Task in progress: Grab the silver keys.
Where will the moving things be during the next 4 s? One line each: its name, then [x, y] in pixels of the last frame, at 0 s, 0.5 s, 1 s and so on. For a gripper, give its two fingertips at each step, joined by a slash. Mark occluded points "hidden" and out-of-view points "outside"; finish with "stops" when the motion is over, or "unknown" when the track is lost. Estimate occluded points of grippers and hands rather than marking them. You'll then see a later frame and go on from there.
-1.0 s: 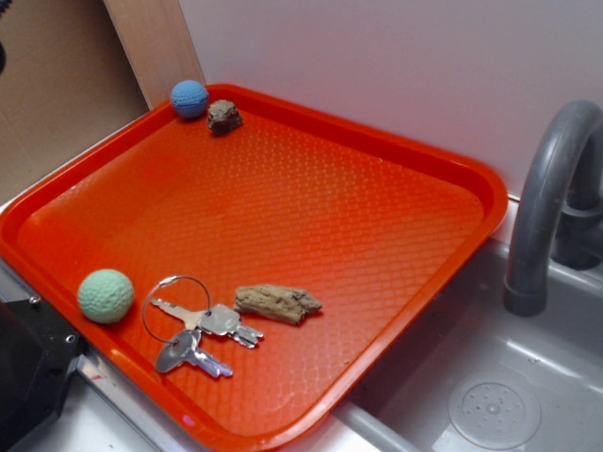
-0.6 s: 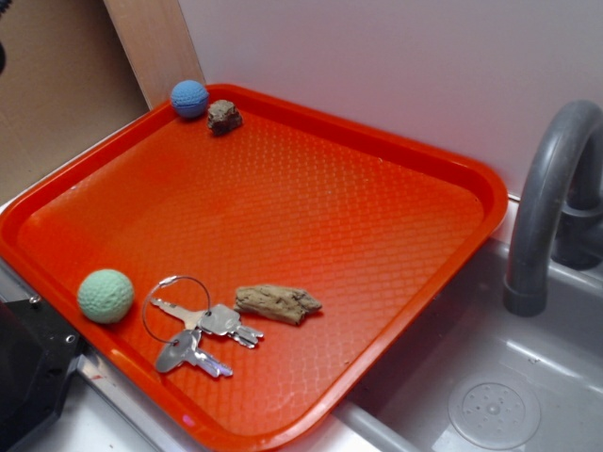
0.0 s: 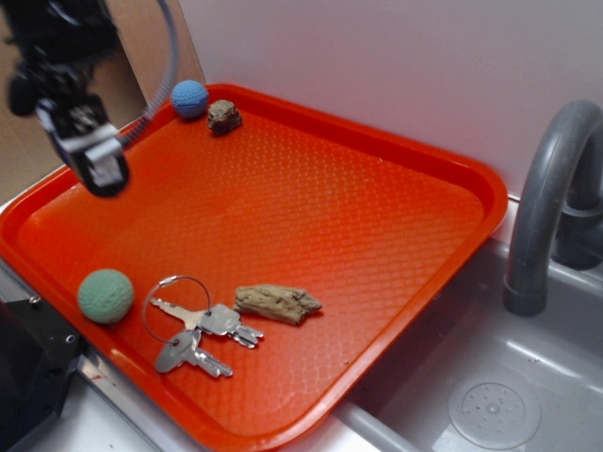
silver keys on a ring: [198, 331] [198, 331] [198, 331] [198, 331] [199, 332] [201, 334] [186, 281] [147, 149] [107, 17]
robot's right gripper: [91, 161]/[112, 181] [152, 247]/[172, 277] [164, 270]/[185, 300] [135, 280]/[148, 313] [156, 302]/[175, 344] [170, 310]/[188, 341] [172, 307]/[180, 320] [122, 165]/[134, 174] outside

